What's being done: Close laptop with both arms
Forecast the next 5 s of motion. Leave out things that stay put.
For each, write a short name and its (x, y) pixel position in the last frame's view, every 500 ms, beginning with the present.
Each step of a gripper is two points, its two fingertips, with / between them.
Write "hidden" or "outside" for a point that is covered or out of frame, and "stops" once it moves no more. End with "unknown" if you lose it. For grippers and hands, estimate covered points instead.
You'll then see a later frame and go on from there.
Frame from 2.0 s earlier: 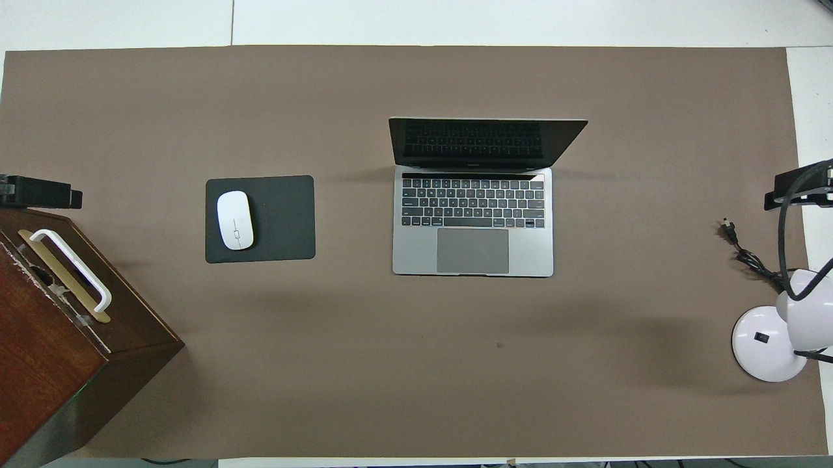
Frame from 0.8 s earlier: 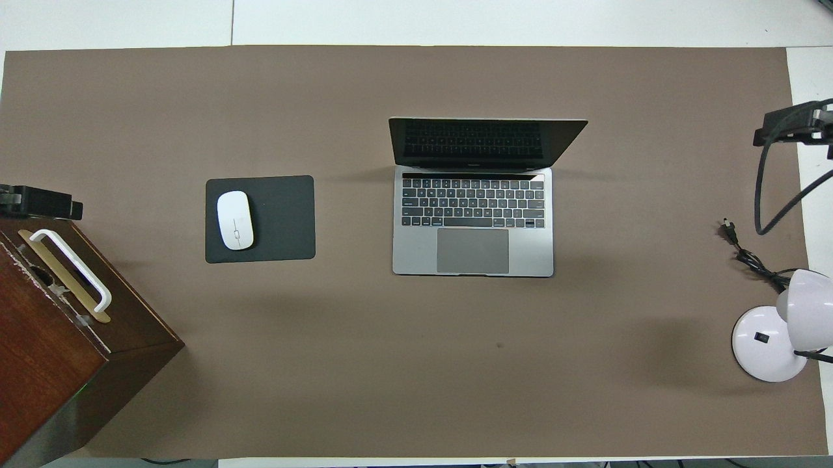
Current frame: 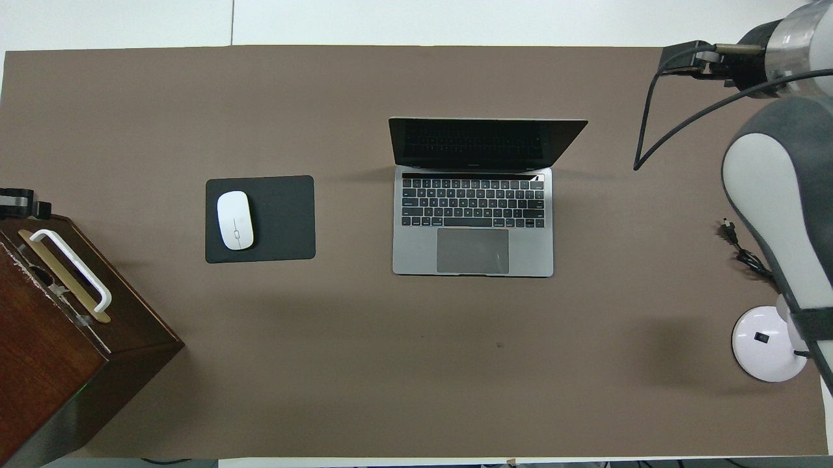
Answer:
silver laptop: (478, 196) (478, 196) (478, 196) (478, 196) (478, 196) (478, 196) (478, 196) (478, 198) (477, 206) (477, 220) (478, 220)
robot's left gripper: (41, 210)/(40, 210) (99, 200)/(99, 200) (186, 215)/(185, 215) (274, 239)/(274, 239) (334, 252)/(334, 252) (373, 249)/(372, 249) (401, 254)/(400, 254) (412, 260)/(412, 259) stops
robot's right gripper: (726, 76)/(663, 67) (688, 43)/(631, 35) (636, 45)/(580, 38) (600, 43)/(565, 40) (548, 45)/(545, 45) (524, 53)/(523, 53) (505, 79)/(504, 79) (507, 106)/(507, 106) (526, 137)/(526, 137) (521, 164)/(521, 164) (513, 184)/(512, 184)

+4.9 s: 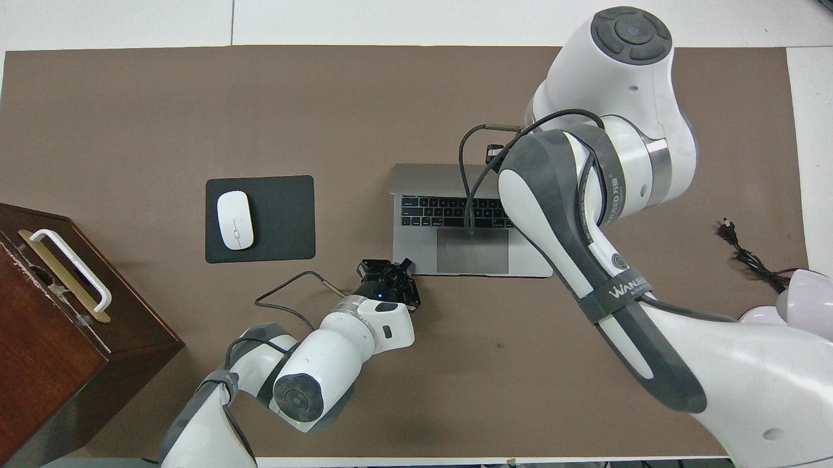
robot's right gripper: (513, 181)/(512, 181) (506, 211)/(505, 211) (501, 234)/(500, 234) (500, 246)/(499, 245) (500, 248)/(499, 248) (497, 248)/(496, 248) (493, 251)/(492, 251) (490, 253)/(489, 253) (491, 244)/(491, 244) (523, 204)/(518, 203) (633, 155)/(599, 152)

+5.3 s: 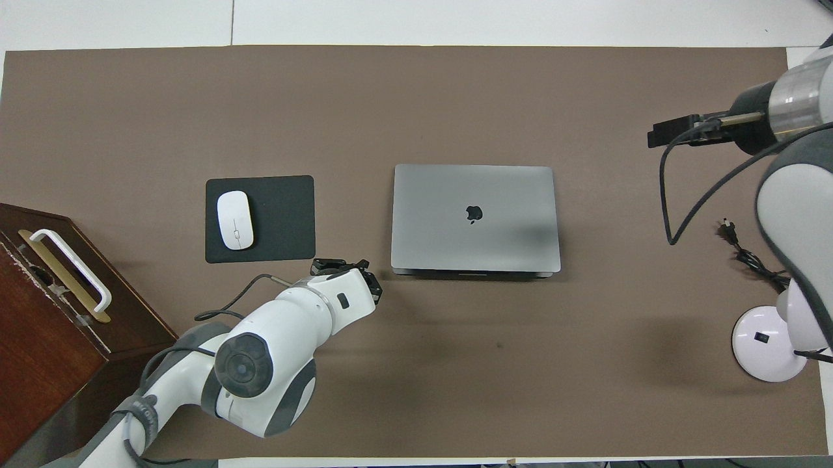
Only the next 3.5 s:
robot's left gripper: (365, 263)/(365, 263) (291, 253)/(285, 251) (187, 225)/(135, 216) (54, 217)/outside (45, 201)/outside (46, 202)/outside (61, 200)/outside (86, 198)/(14, 192)
robot's right gripper: (711, 135)/(653, 139) (771, 124)/(707, 133) (823, 138)/(756, 148) outside/(783, 173) outside/(775, 185) outside/(772, 185) outside/(770, 193) outside/(768, 195)

